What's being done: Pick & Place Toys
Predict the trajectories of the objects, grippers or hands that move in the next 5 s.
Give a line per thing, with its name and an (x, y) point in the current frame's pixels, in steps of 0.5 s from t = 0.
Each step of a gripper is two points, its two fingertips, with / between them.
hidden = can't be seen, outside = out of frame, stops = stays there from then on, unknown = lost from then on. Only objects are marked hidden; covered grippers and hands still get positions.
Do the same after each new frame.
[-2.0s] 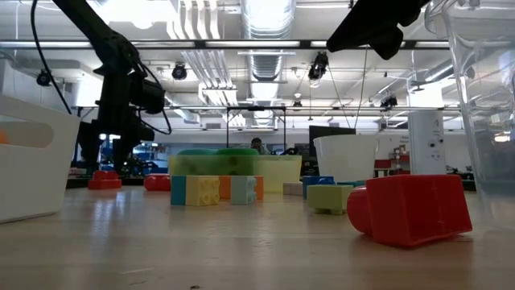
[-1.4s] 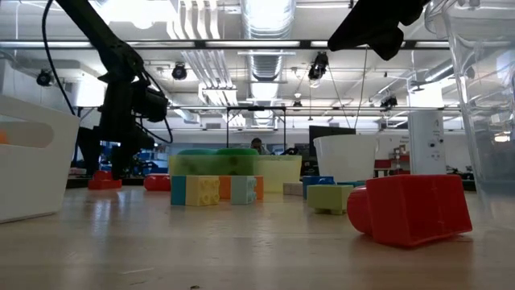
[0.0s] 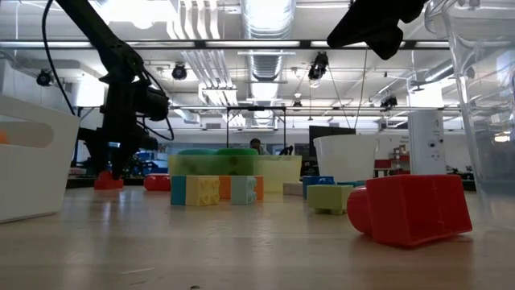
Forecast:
red studded toy block: (109, 180) (109, 180) (110, 180) (111, 180) (111, 173) (110, 166) (105, 151) (96, 131) (71, 94) (49, 50) (10, 22)
robot's left gripper: (100, 178)/(114, 180) (100, 178)/(114, 180) (104, 178)/(110, 179) (105, 178)/(111, 179) (102, 177)/(109, 178) (107, 165)/(113, 166) (96, 149)/(101, 150) (82, 126)/(85, 124) (58, 86)/(58, 80) (28, 37)/(23, 26) outside

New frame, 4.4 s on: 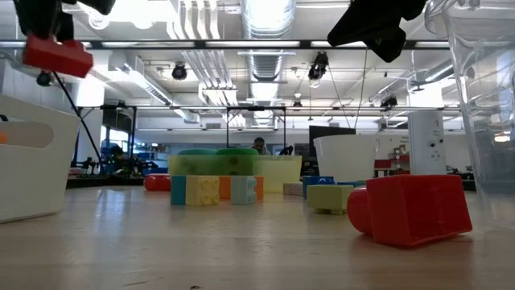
red studded toy block: (57, 56) (17, 27) hidden hidden hidden hidden hidden hidden hidden hidden hidden
robot's left gripper: (42, 49)/(40, 40) outside outside outside outside outside outside outside outside outside (80, 31)/(53, 15)
robot's right gripper: (329, 42)/(329, 42) (329, 42)/(329, 42) (329, 42)/(329, 42) (332, 38)/(332, 39) (334, 36)/(334, 36) (328, 26)/(328, 26) (328, 25)/(328, 25) (327, 24)/(327, 24) (327, 24)/(327, 24) (327, 24)/(327, 24) (327, 20)/(327, 20)

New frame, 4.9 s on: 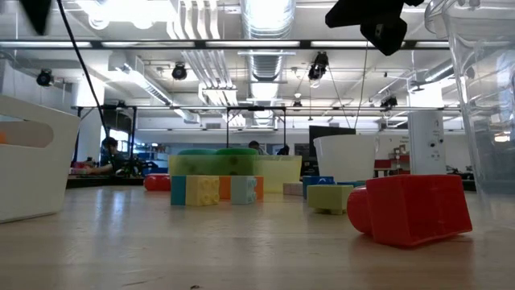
robot's left gripper: (44, 34)/outside (103, 68)/(111, 63) (105, 120)/(115, 125) (148, 138)/(143, 142) (161, 158)/(152, 163) (156, 173)/(145, 178) (157, 180)/(145, 186) (149, 188)/(139, 192) (145, 189)/(142, 192) (137, 191)/(138, 192) (134, 191)/(134, 191)
robot's right gripper: (327, 23)/(327, 23) (328, 6)/(328, 6) (322, 7)/(322, 7) (322, 8)/(322, 8) (323, 7)/(323, 7) (324, 4)/(324, 4) stops

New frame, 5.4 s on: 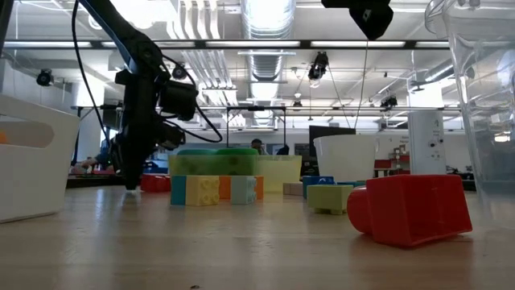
red toy block: (155, 183) (155, 183) (161, 183) (159, 183) (156, 183) (154, 183) (155, 182) (150, 179) (119, 174) (87, 175) (77, 182)
robot's left gripper: (129, 190)/(130, 190) (133, 184)/(145, 182) (153, 179)/(167, 181) (155, 179)/(174, 181) (139, 187)/(157, 192) (146, 188)/(164, 191) (152, 189)/(160, 191) (143, 187)/(151, 189) (132, 155)/(138, 155) (95, 113)/(95, 113) (97, 125)/(98, 125)
robot's right gripper: (323, 2)/(323, 2) (324, 0)/(324, 0) outside/(324, 0) outside outside outside outside outside outside outside outside

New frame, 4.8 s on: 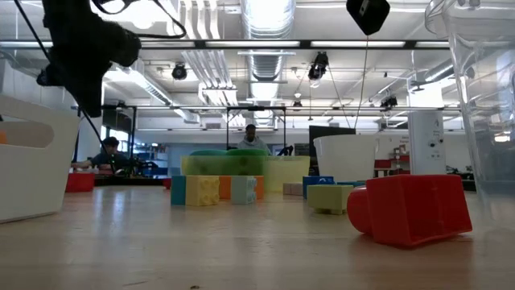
red toy block: (77, 182) (77, 182) (77, 182) (77, 182) (77, 180) (80, 183) (82, 183) (87, 183) (105, 164) (58, 106) (11, 49)
robot's left gripper: (97, 117)/(97, 117) (91, 136)/(93, 136) (76, 152)/(93, 154) (74, 162)/(94, 165) (67, 180)/(88, 189) (66, 186)/(84, 194) (71, 192)/(85, 195) (79, 193)/(89, 194) (102, 172)/(111, 171) (107, 131)/(113, 127) (13, 66)/(13, 50)

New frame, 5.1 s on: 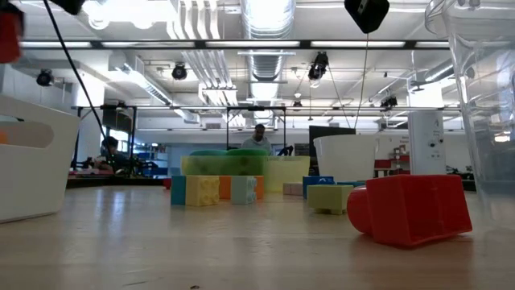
robot's left gripper: outside outside outside outside outside outside outside outside outside (39, 107)/(47, 124) (24, 125)/(22, 145)

